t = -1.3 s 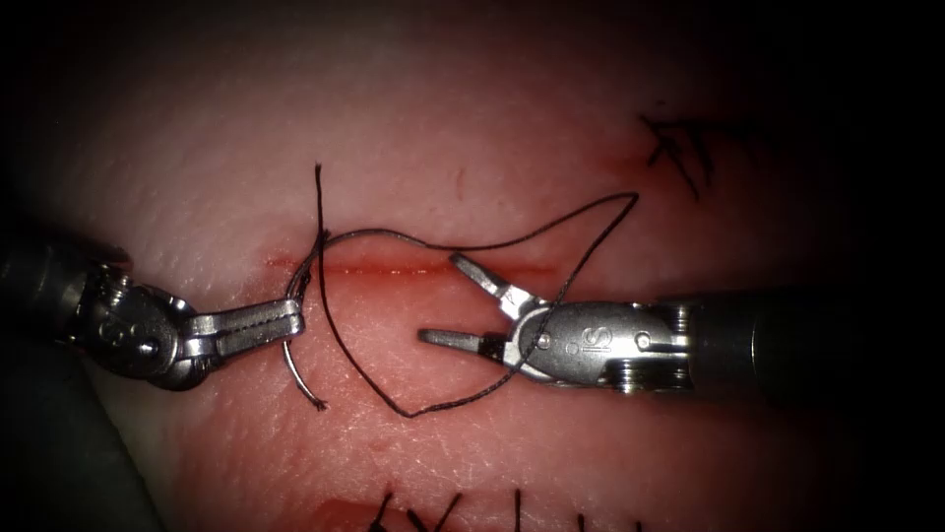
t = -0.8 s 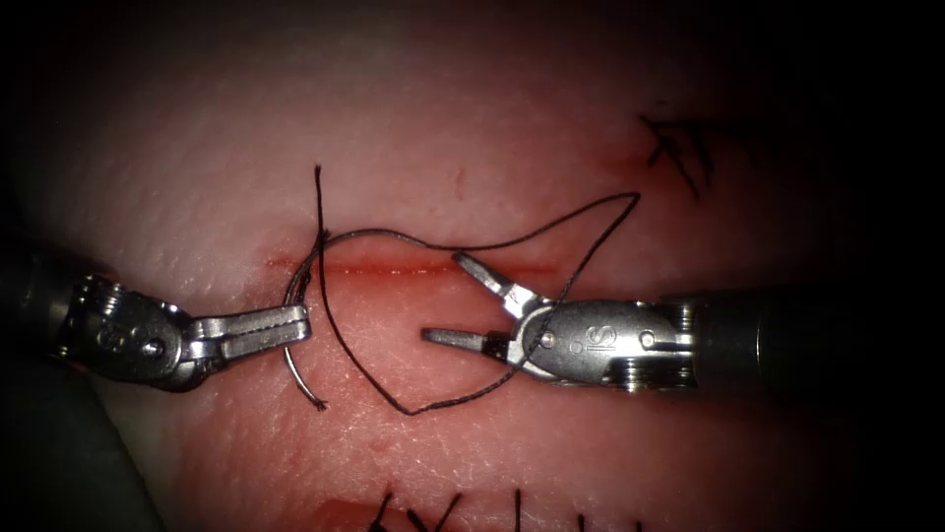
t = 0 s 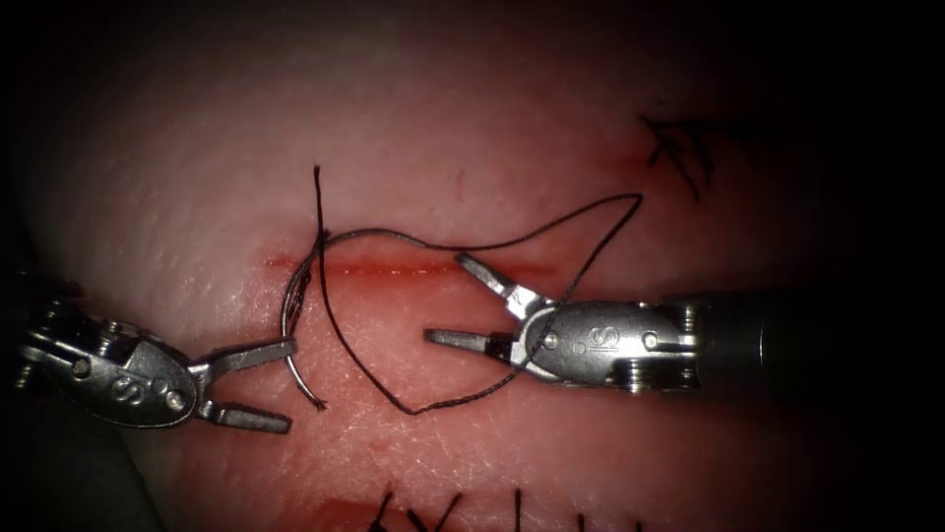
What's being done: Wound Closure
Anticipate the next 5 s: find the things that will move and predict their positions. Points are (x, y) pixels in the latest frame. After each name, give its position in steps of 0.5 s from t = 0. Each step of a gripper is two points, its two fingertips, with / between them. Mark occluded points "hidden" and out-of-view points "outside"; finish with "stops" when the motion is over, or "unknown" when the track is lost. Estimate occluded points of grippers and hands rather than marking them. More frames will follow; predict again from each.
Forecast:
curved suture needle: (294, 318) (294, 318) (294, 318) (295, 284) (333, 209) (397, 122) (419, 122) (413, 168) stops
long black suture thread: (458, 285) (458, 285) (458, 285) (432, 239) (438, 164) (475, 89) (492, 79) (489, 116) (467, 154) stops
left gripper: (294, 346)/(289, 426) (300, 343)/(272, 435) (314, 337)/(271, 429) (341, 347)/(319, 390) (388, 298)/(381, 309) (443, 201)/(434, 218) (460, 151)/(435, 213) (429, 147)/(387, 259) (304, 197)/(276, 279) (277, 219)/(256, 311) (274, 274)/(264, 389)
right gripper: (458, 257)/(425, 335) (460, 258)/(427, 336) (462, 259)/(429, 338) (469, 261)/(436, 340) (482, 270)/(448, 348) (494, 282)/(462, 360) (497, 287)/(467, 366) (495, 288)/(465, 366) (495, 287)/(464, 365) (498, 278)/(469, 356) (522, 259)/(503, 322)

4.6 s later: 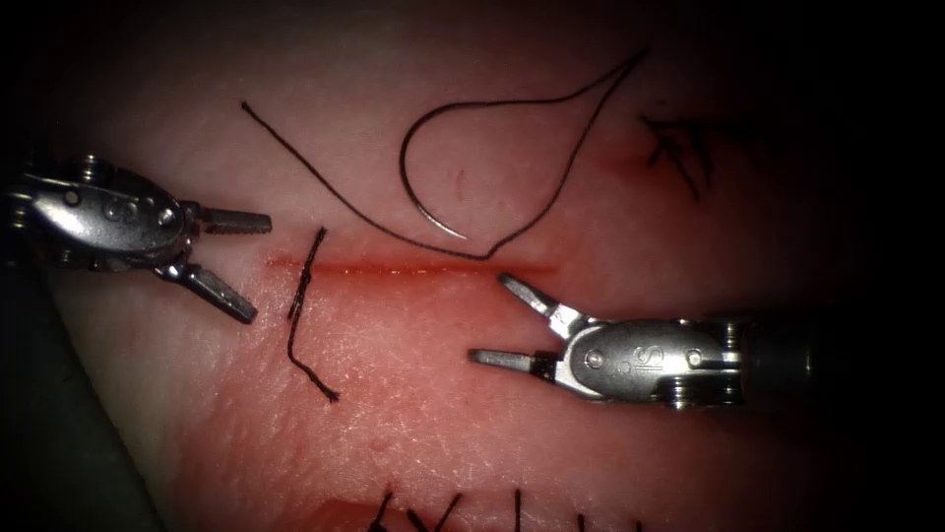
left gripper: (272, 223)/(253, 318) (275, 287)/(267, 406) (337, 358)/(319, 474) (340, 362)/(320, 456) (338, 367)/(321, 438) (333, 372)/(321, 418) (328, 378)/(322, 399) (326, 378)/(322, 391) (326, 374)/(322, 389) (331, 372)/(326, 387) (334, 371)/(329, 386)
right gripper: (499, 276)/(470, 355) (527, 254)/(511, 313) (509, 273)/(501, 328) (502, 289)/(494, 344) (479, 295)/(473, 354) (446, 294)/(441, 360) (413, 293)/(410, 367) (369, 289)/(366, 365) (317, 282)/(313, 358) (280, 283)/(279, 357) (247, 279)/(251, 351)

